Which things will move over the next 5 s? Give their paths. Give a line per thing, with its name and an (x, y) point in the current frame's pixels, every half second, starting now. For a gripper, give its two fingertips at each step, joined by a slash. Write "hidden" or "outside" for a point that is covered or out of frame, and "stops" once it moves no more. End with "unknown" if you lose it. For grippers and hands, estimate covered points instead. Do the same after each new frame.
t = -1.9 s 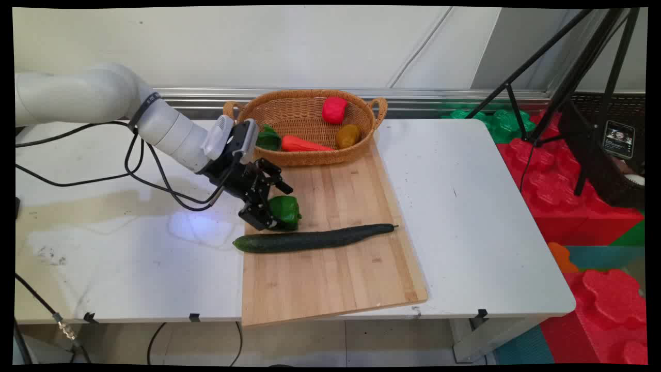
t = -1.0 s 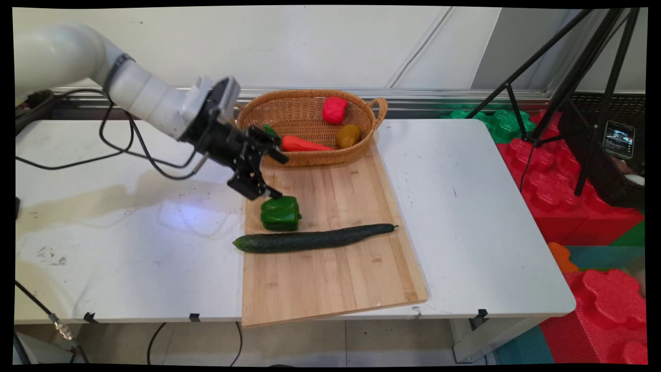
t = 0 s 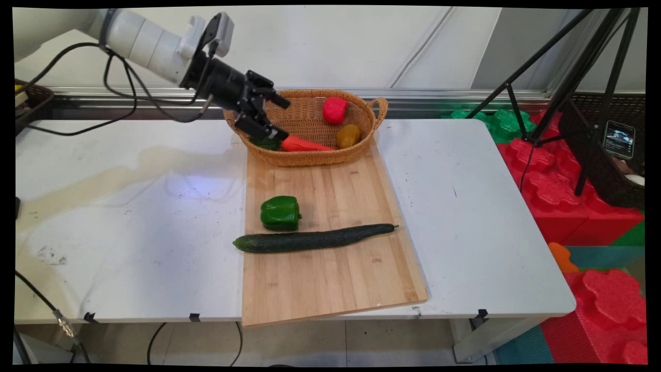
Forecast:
black two-finger gripper: (286, 136)/(288, 104) (302, 124)/(301, 96) (318, 122)/(315, 96) (333, 126)/(328, 102) (342, 130)/(333, 108) (345, 136)/(336, 114) (347, 140)/(338, 118) (349, 141)/(340, 120) (350, 142)/(341, 121) stops

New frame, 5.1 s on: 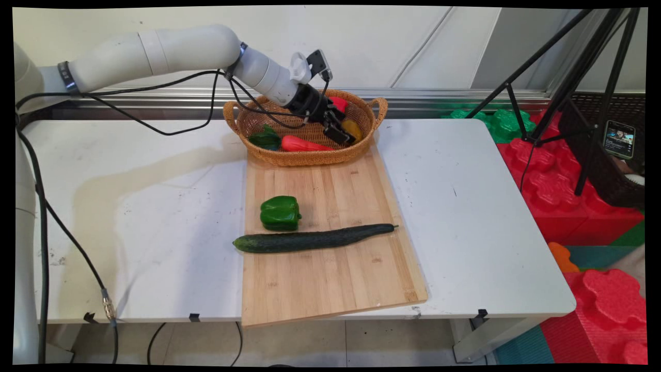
brown potato: (350, 130) (350, 130) (351, 130) (352, 130) (352, 130) (352, 130) (351, 127) (350, 123) (345, 117) (333, 114) (318, 120)
black two-finger gripper: (351, 142)/(346, 118) (349, 144)/(349, 116) (347, 145)/(354, 116) (343, 147)/(357, 116) (342, 147)/(359, 118) (344, 145)/(359, 119) (345, 142)/(358, 115) (346, 137)/(356, 110) (344, 132)/(349, 103) (335, 130)/(335, 100) (321, 136)/(320, 106)

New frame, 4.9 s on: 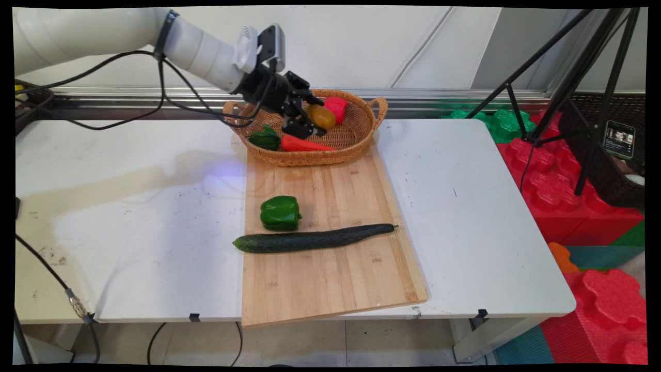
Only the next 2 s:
brown potato: (321, 117) (310, 129) (311, 152) (322, 172) (331, 188)
black two-finger gripper: (324, 133)/(323, 103) (313, 145)/(312, 115) (314, 168)/(312, 139) (326, 188)/(322, 160) (336, 203)/(331, 176)

